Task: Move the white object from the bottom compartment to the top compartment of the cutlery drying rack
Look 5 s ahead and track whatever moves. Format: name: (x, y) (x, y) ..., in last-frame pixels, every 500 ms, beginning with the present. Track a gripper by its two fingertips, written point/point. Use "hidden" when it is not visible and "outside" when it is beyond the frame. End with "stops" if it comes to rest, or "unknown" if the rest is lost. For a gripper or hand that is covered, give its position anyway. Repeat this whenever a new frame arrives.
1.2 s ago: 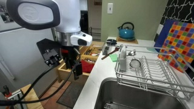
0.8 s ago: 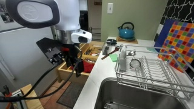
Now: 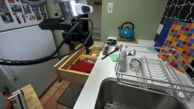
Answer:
white oblong utensil: (123, 55) (123, 55) (123, 55) (123, 55) (123, 55) (123, 55) (123, 51) (123, 43) (123, 45) (123, 47) (123, 49)
gripper: (89, 53)/(75, 52) (102, 51)/(88, 48) (121, 48)/(108, 46) (129, 49)/(116, 46) (129, 51)/(120, 49) (126, 49)/(125, 49) (126, 45)/(125, 44) (126, 37)/(125, 37) (124, 38)/(123, 38) (124, 39)/(123, 39) (125, 41)/(124, 41)

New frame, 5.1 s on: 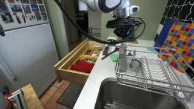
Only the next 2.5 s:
gripper: (125, 42)/(124, 42) (124, 46)/(123, 46) (124, 51)/(123, 50) (128, 45)/(121, 44) (131, 37)/(120, 35) (121, 39)/(112, 35)

